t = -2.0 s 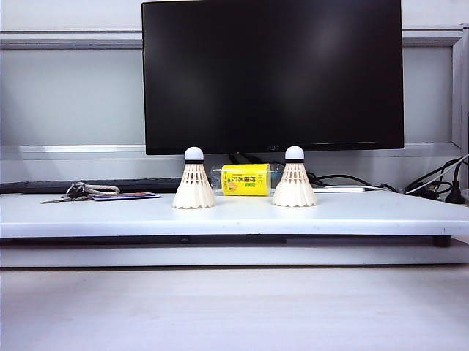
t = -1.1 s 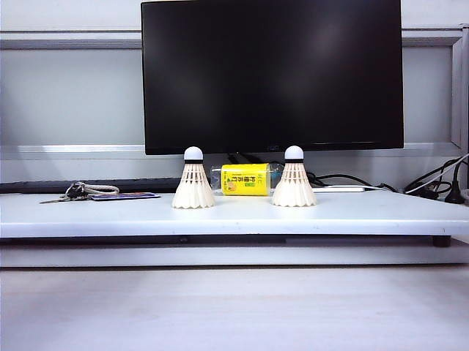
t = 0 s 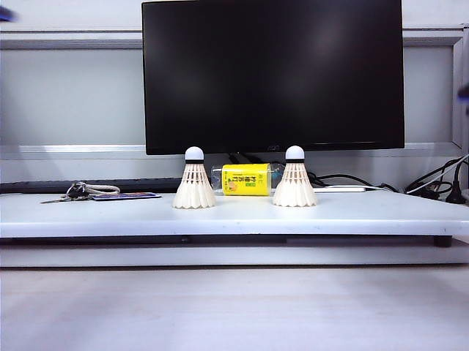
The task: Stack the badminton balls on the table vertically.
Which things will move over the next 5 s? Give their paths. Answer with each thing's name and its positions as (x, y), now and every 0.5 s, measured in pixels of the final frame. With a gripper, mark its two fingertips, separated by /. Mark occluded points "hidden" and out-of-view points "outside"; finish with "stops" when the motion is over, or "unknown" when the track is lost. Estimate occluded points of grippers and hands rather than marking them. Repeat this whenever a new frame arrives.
robot's left gripper: (20, 20)/(27, 1) (132, 91)/(144, 86) (162, 124)/(184, 119) (194, 127)/(216, 123) (196, 153)/(217, 152) (198, 155)/(219, 155) (194, 151)/(214, 155) (186, 125)/(204, 134) (181, 136)/(198, 145) (189, 147)/(207, 152) (189, 149)/(207, 153)
robot's right gripper: (462, 102)/(468, 115) (466, 133)/outside outside (445, 102)/(456, 112) (427, 82)/(437, 93) (422, 84)/(431, 94) (422, 84)/(431, 94) (427, 94)/(438, 104) (429, 96)/(439, 105) (427, 107)/(437, 116) (427, 108)/(437, 117)

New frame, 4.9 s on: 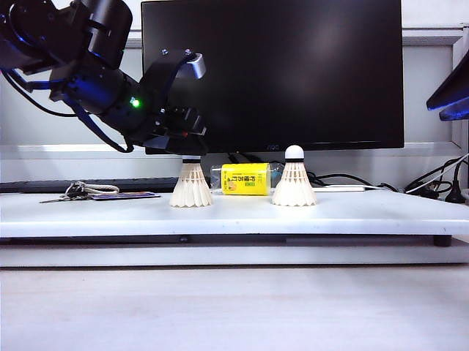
white feather shuttlecock: (191, 179) (191, 179) (191, 178) (227, 153) (271, 113) (287, 115) (296, 123) (302, 147) (303, 157) stops
robot's left gripper: (188, 149)/(207, 153) (188, 156)/(207, 159) (192, 158)/(204, 159) (226, 133)/(236, 131) (273, 90)/(284, 88) (287, 92)/(298, 91) (294, 107)/(305, 106) (304, 125)/(315, 125) (301, 128)/(315, 129) (277, 87)/(304, 87) (223, 30)/(237, 26)
robot's right gripper: (427, 108)/(437, 117) (426, 107)/(437, 117) (426, 107)/(437, 117) (427, 108)/(437, 117) (432, 126)/(443, 135) (429, 125)/(440, 134) (428, 125)/(439, 134) (428, 125)/(439, 134) (428, 125)/(439, 134) (428, 125)/(439, 134) (432, 125)/(443, 133)

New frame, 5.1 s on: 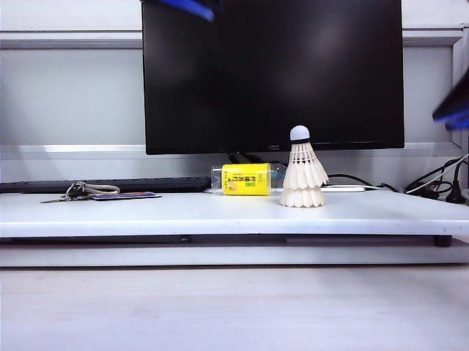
robot's left gripper: (214, 16)/(226, 12) outside outside outside outside/(6, 39) outside/(10, 77) outside/(5, 129) outside outside outside outside
robot's right gripper: (433, 121)/(443, 129) (445, 60)/(454, 70) outside outside outside outside outside outside outside stops

